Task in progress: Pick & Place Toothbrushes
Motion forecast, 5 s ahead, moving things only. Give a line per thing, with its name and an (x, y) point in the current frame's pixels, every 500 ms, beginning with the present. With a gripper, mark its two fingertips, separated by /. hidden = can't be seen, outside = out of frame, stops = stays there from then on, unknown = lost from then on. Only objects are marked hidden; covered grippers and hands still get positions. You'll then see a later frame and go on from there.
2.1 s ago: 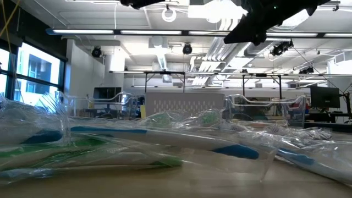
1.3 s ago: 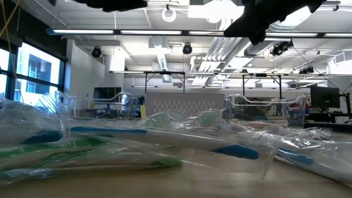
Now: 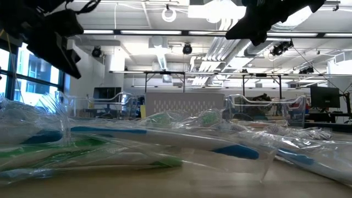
wrapped green and white toothbrush: hidden hidden hidden hidden hidden hidden hidden hidden (54, 99) (81, 68) (124, 28)
robot's left gripper: (78, 77)/(71, 72) (70, 81)/(64, 75) (34, 100)/(23, 95) (26, 111)/(14, 108) (25, 116)/(15, 113) (25, 121)/(16, 118) (23, 126)/(15, 124) (22, 125)/(21, 124) (42, 114)/(41, 114) (90, 66)/(89, 65) (138, 11)/(138, 10)

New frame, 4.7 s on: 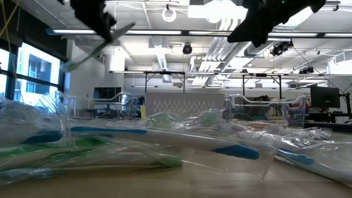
wrapped green and white toothbrush: (100, 48) (141, 14) (162, 37) (181, 54) (186, 69) (189, 83) (190, 85) hidden hidden hidden hidden
robot's left gripper: (114, 42)/(113, 41) (150, 1)/(150, 0) (170, 33)/(170, 32) (186, 47)/(186, 46) (188, 66)/(188, 66) (188, 87)/(188, 86) (188, 88)/(189, 86) (194, 75)/(195, 71) (192, 72)/(191, 69) (194, 70)/(194, 66) (199, 52)/(198, 51)
robot's right gripper: (229, 39)/(229, 40) (229, 39)/(229, 40) (231, 37)/(231, 39) (240, 39)/(239, 40) (242, 41)/(241, 42) stops

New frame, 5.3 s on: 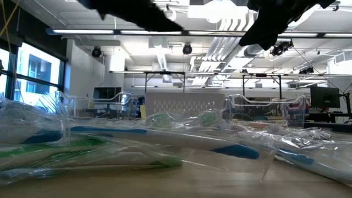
robot's left gripper: (180, 29)/(179, 29) (138, 5)/(135, 6) outside outside outside (117, 6)/(111, 6) (116, 11)/(110, 11) (118, 8)/(112, 6) (121, 8)/(117, 9) (121, 11)/(116, 12) (119, 19)/(114, 21)
robot's right gripper: (242, 43)/(241, 44) (240, 40)/(239, 42) (239, 41)/(239, 42) (239, 40)/(239, 41) (240, 40)/(239, 41) (240, 40)/(239, 41) (239, 39)/(239, 41) (238, 40)/(237, 41) (235, 43)/(235, 44) (252, 65)/(251, 66) (264, 103)/(261, 104)

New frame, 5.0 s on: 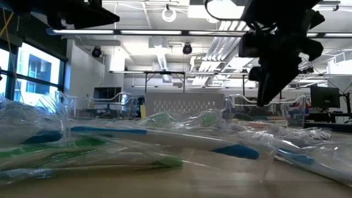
wrapped purple and white toothbrush: (277, 131) (277, 131) (277, 131) (278, 130) (278, 130) (253, 95) (228, 61) (202, 26) (197, 49) (191, 71) (187, 89)
robot's right gripper: (264, 103)/(261, 104) (278, 121)/(271, 122) (282, 134)/(276, 133) (279, 135)/(276, 134) (279, 132)/(278, 132) (241, 75)/(241, 75) (217, 35)/(217, 35) (207, 34)/(207, 34) (192, 64)/(192, 64) (192, 82)/(193, 82) (194, 94)/(194, 94)

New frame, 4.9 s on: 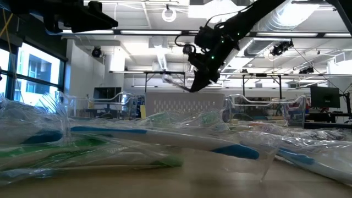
robot's right gripper: (193, 91)/(193, 91) (195, 101)/(196, 101) (197, 102)/(198, 103) (194, 75)/(194, 76) (208, 69)/(208, 69) (224, 73)/(224, 73) (240, 82)/(240, 82) (273, 94)/(273, 94) (291, 104)/(291, 104) (300, 109)/(292, 110) (308, 131)/(298, 129)

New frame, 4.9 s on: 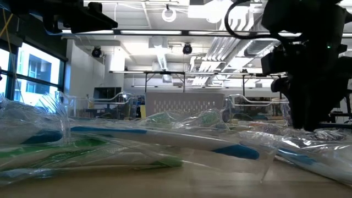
wrapped purple and white toothbrush: (307, 135) (307, 135) (303, 133) (296, 124) (270, 83) (246, 48) (230, 34) (208, 43) (196, 46) (179, 65) (180, 81)
robot's right gripper: (307, 128)/(297, 126) (310, 139)/(301, 137) (306, 138)/(304, 138) (298, 128)/(297, 128) (266, 82)/(266, 82) (243, 43)/(243, 43) (228, 35)/(228, 35) (207, 43)/(207, 43) (196, 45)/(196, 45) (180, 62)/(180, 62) (182, 80)/(182, 80)

